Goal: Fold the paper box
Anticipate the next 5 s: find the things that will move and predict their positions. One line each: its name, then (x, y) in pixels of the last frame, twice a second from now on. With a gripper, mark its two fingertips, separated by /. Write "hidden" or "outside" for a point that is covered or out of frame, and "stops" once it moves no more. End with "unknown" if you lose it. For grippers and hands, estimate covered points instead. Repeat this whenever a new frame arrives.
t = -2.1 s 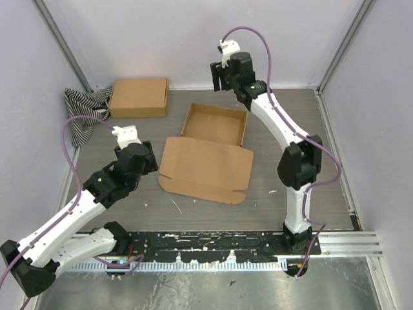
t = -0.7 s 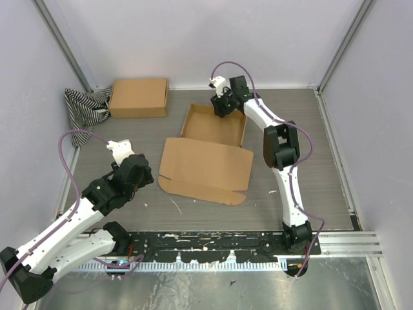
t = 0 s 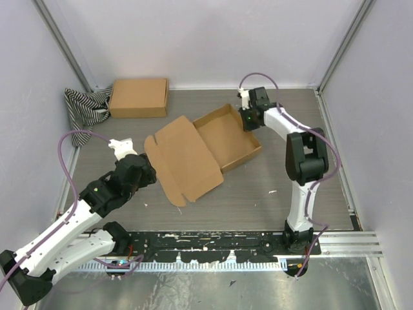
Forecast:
brown cardboard box with hinged lid: (199, 152) (194, 164) (195, 168) (195, 168) (203, 166) (207, 164) stops
robot's left gripper: (141, 173)/(154, 170) (147, 171)/(160, 169) (145, 172)/(158, 169) (138, 176)/(151, 173) (138, 173)/(153, 169) (151, 144)/(167, 138) (152, 142)/(164, 136) (158, 141)/(170, 136) (163, 141)/(173, 136) (161, 149)/(172, 144) (159, 147)/(170, 141)
robot's right gripper: (244, 130)/(246, 129) (212, 177)/(229, 178) (221, 146)/(232, 141) (218, 152)/(224, 149) (238, 167)/(240, 167) (232, 175)/(242, 176) (246, 132)/(265, 137) (239, 137)/(251, 141) (241, 142)/(254, 147) (240, 155)/(255, 157) (233, 175)/(246, 175)

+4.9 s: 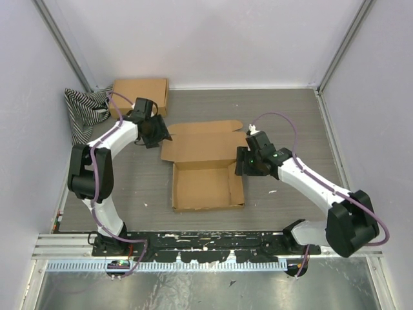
robot's left gripper: (159, 145)/(170, 139) (158, 148)/(170, 142) (157, 145)/(168, 140) (155, 145)/(167, 139) (154, 146)/(166, 140) (157, 146)/(167, 139) (156, 149)/(166, 143) (153, 148)/(164, 143) (160, 147)/(168, 143) (166, 137)/(174, 134) (169, 138)/(169, 138)
robot's right gripper: (236, 172)/(250, 173) (235, 175)/(238, 174) (238, 174)/(238, 174) (232, 171)/(245, 169) (251, 135)/(265, 139) (238, 135)/(246, 140) (233, 140)/(234, 141) (234, 138)/(234, 138) (233, 138)/(233, 138) (232, 140)/(232, 140) (232, 142)/(233, 142)

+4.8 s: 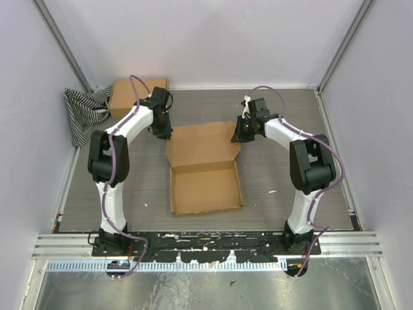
brown cardboard box with hinged lid: (205, 168) (204, 162) (202, 157) (204, 152) (209, 144) (212, 134) (211, 132) (210, 132) (207, 133) (207, 132) (209, 129)
robot's left gripper: (167, 138)/(169, 138) (168, 134)/(168, 134) (169, 122)/(169, 122) (174, 117)/(174, 117) (167, 105)/(178, 106) (164, 106)/(177, 109) (161, 113)/(173, 116) (169, 113)/(172, 113) (170, 112)/(170, 112) (169, 114)/(169, 114) (171, 112)/(171, 112)
robot's right gripper: (232, 141)/(232, 141) (230, 139)/(238, 139) (237, 126)/(244, 126) (240, 134)/(241, 134) (247, 119)/(247, 119) (245, 106)/(245, 106) (244, 106)/(244, 106) (242, 107)/(242, 107) (243, 108)/(249, 106) (243, 113)/(243, 113) (238, 111)/(239, 111)

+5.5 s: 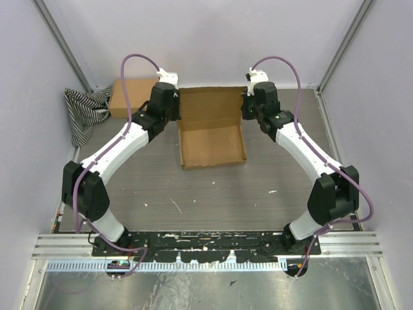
brown cardboard box with hinged lid: (212, 127) (212, 136) (211, 146) (211, 153) (211, 157) (211, 159) (211, 160) (210, 157) (210, 152) stops
robot's left gripper: (177, 109)/(177, 109) (180, 118)/(180, 118) (174, 134)/(180, 135) (154, 151)/(168, 151) (142, 160)/(158, 159) (161, 162)/(177, 162) (170, 161)/(185, 163) (176, 151)/(190, 151) (181, 131)/(194, 131) (163, 152)/(177, 151) (167, 158)/(182, 158)
robot's right gripper: (242, 108)/(242, 108) (242, 119)/(242, 119) (243, 131)/(243, 131) (244, 151)/(254, 151) (248, 154)/(262, 154) (239, 158)/(253, 158) (236, 160)/(250, 161) (233, 151)/(246, 152) (232, 139)/(244, 141) (237, 155)/(255, 157) (234, 168)/(252, 169)

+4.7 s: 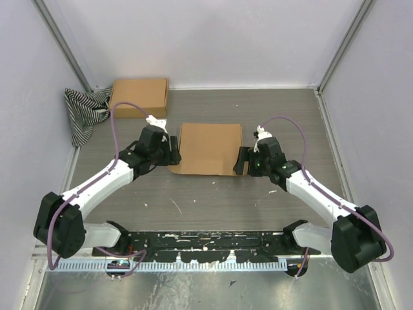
brown cardboard box with hinged lid: (210, 150) (210, 150) (210, 150) (210, 150) (210, 151) (209, 153) (209, 158) (209, 156) (211, 151) (213, 146) (212, 137)
robot's left gripper: (165, 157)/(180, 157) (169, 160)/(183, 161) (171, 164)/(185, 165) (176, 167)/(187, 168) (177, 171)/(185, 171) (175, 169)/(182, 169) (174, 175)/(182, 176) (176, 177)/(183, 177) (179, 161)/(185, 160) (180, 162)/(186, 160) (182, 163)/(188, 162)
robot's right gripper: (235, 168)/(253, 169) (234, 169)/(252, 169) (232, 170)/(250, 170) (228, 171)/(243, 169) (231, 171)/(243, 170) (232, 169)/(242, 169) (232, 178)/(242, 178) (234, 172)/(244, 173) (234, 159)/(244, 161) (235, 166)/(245, 168) (236, 161)/(245, 163)

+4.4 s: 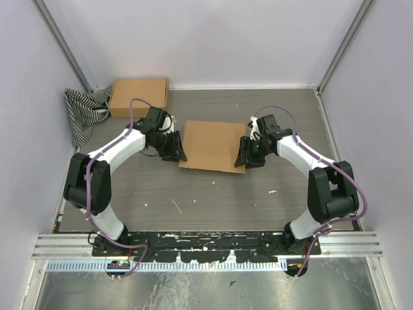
brown cardboard box with hinged lid: (214, 147) (213, 138) (212, 130) (213, 127) (216, 130) stops
robot's left gripper: (180, 161)/(186, 160) (182, 164)/(187, 162) (182, 145)/(187, 143) (183, 144)/(188, 142) (184, 147)/(190, 144) (178, 154)/(189, 149) (177, 151)/(190, 149) (177, 148)/(189, 146) (181, 151)/(190, 150) (176, 148)/(189, 147) (179, 145)/(191, 144)
robot's right gripper: (235, 166)/(245, 167) (237, 163)/(246, 165) (234, 143)/(243, 146) (234, 139)/(245, 142) (237, 147)/(249, 150) (241, 153)/(254, 156) (238, 151)/(250, 153) (236, 150)/(248, 151) (237, 152)/(246, 153) (236, 150)/(250, 151) (234, 152)/(245, 153)

